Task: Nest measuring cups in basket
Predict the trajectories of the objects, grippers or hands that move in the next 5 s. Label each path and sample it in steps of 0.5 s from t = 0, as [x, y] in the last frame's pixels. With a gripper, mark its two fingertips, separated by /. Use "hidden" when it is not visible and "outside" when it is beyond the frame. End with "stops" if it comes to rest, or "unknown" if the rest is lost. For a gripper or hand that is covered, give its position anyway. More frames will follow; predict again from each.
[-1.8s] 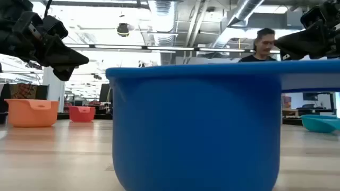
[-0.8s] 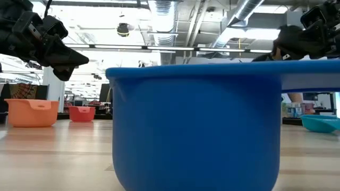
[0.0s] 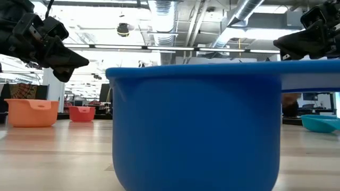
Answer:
robot's left gripper: [87, 64]/[87, 64] [87, 64]/[87, 64] [89, 63]/[89, 63] [96, 53]/[96, 53] [95, 60]/[95, 60] [94, 64]/[94, 64] [95, 55]/[95, 55] [93, 61]/[93, 61] [92, 70]/[94, 68] [98, 75]/[99, 73] [94, 70]/[97, 69]
robot's right gripper: [278, 43]/[273, 47] [278, 44]/[273, 47] [268, 52]/[265, 52] [266, 35]/[264, 37] [261, 36]/[260, 40] [251, 53]/[251, 57] [243, 43]/[243, 48] [237, 14]/[238, 25] [234, 54]/[239, 59] [211, 66]/[216, 72] [182, 70]/[187, 76]

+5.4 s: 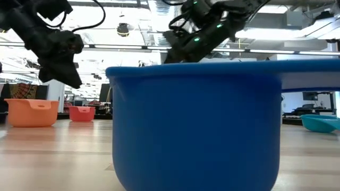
orange measuring cup: [32, 112] [32, 112] [32, 112] [32, 112] [32, 112] [35, 112] [38, 106] hidden hidden hidden hidden
robot's left gripper: [79, 86]/[81, 84] [62, 76]/[61, 73] [14, 83]/[10, 79] outside [17, 110]/[13, 109] [22, 109]/[18, 108] [23, 105]/[20, 104] [60, 57]/[60, 55] [69, 54]/[70, 53] [78, 53]/[79, 53] [78, 55]/[80, 55]
robot's right gripper: [155, 77]/[162, 83] [101, 80]/[110, 90] [57, 87]/[70, 103] [44, 96]/[58, 113] [40, 96]/[53, 112] [42, 100]/[50, 110] [51, 102]/[51, 103] [71, 90]/[71, 90] [127, 76]/[127, 76] [154, 100]/[154, 100] [155, 101]/[157, 106]

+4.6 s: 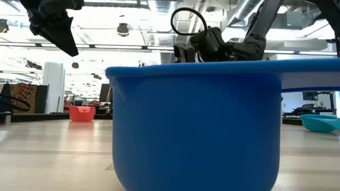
robot's left gripper: [78, 54]/[80, 54] [79, 55]/[80, 55] [77, 56]/[78, 56] [72, 58]/[74, 58] [74, 53]/[76, 53] [85, 34]/[88, 33] [90, 36]/[93, 36] [72, 55]/[75, 57] [50, 37]/[54, 34] [62, 55]/[66, 53] [62, 68]/[67, 67]
robot's right gripper: [153, 99]/[154, 100] [155, 100]/[157, 106] [158, 103]/[163, 117] [161, 89]/[166, 104] [177, 83]/[184, 93] [173, 77]/[180, 85] [134, 70]/[141, 76] [103, 69]/[110, 76] [99, 79]/[110, 89] [103, 92]/[115, 101] [100, 93]/[110, 103]

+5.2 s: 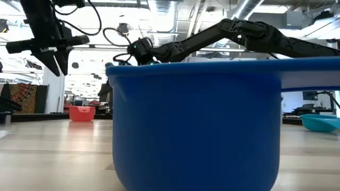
red measuring cup: [82, 114] [82, 114] [82, 114] [82, 113] [89, 104] [113, 71] [124, 60] [135, 59] hidden hidden hidden
robot's left gripper: [62, 74]/[67, 74] [66, 83]/[71, 82] [69, 107]/[82, 103] [81, 112]/[90, 107] [95, 108]/[95, 108] [119, 71]/[119, 71] [126, 59]/[126, 59] [127, 56]/[128, 55] [114, 66]/[117, 58] [114, 67]/[116, 60] [112, 70]/[115, 63]
robot's right gripper: [99, 94]/[109, 103] [103, 89]/[113, 100] [128, 64]/[136, 74] [133, 62]/[141, 72] [135, 65]/[143, 75] [136, 54]/[144, 64] [130, 53]/[139, 61] [136, 60]/[136, 60] [151, 79]/[151, 79] [150, 95]/[150, 95] [152, 95]/[152, 95]

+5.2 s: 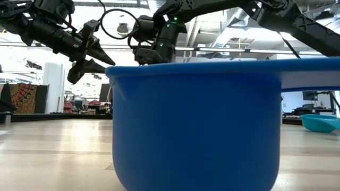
blue measuring cup: [201, 127] [201, 127] [201, 127] [201, 127] [201, 127] [201, 127] [204, 127] [207, 119] [192, 84] [161, 59] [144, 49]
robot's left gripper: [112, 71]/[115, 64] [112, 71]/[115, 65] [112, 71]/[115, 64] [115, 64]/[118, 57] [115, 65]/[117, 58] [106, 77]/[108, 70] [104, 79]/[107, 73] [102, 81]/[104, 75] [102, 82]/[105, 75] stops
robot's right gripper: [151, 95]/[151, 95] [148, 94]/[152, 96] [157, 69]/[163, 72] [178, 61]/[184, 64] [182, 52]/[191, 60] [185, 35]/[194, 56] [209, 96]/[212, 114] [204, 124]/[206, 128] [186, 90]/[186, 90] [159, 58]/[159, 58] [151, 57]/[151, 57]

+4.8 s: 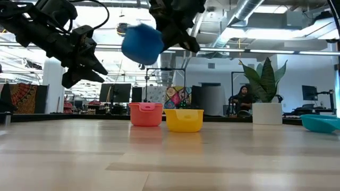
blue measuring cup: [143, 45] [145, 55] [148, 68] [149, 86] [148, 88] [148, 89] [147, 99] [146, 110] stops
robot's left gripper: [104, 80]/[107, 74] [104, 81]/[108, 75] [104, 81]/[108, 75] [103, 83]/[107, 77] [102, 84]/[106, 78] [102, 84]/[106, 78] [102, 84]/[106, 79] [102, 84]/[106, 79] [97, 88]/[102, 83] [104, 98]/[109, 93] [112, 96]/[117, 91]
robot's right gripper: [151, 55]/[152, 56] [146, 59]/[147, 59] [157, 71]/[157, 71] [152, 89]/[153, 89] [156, 91]/[156, 91] [155, 90]/[156, 91] [153, 89]/[159, 92] [153, 83]/[162, 88] [182, 92]/[185, 92] [166, 92]/[168, 92] [177, 96]/[179, 97]

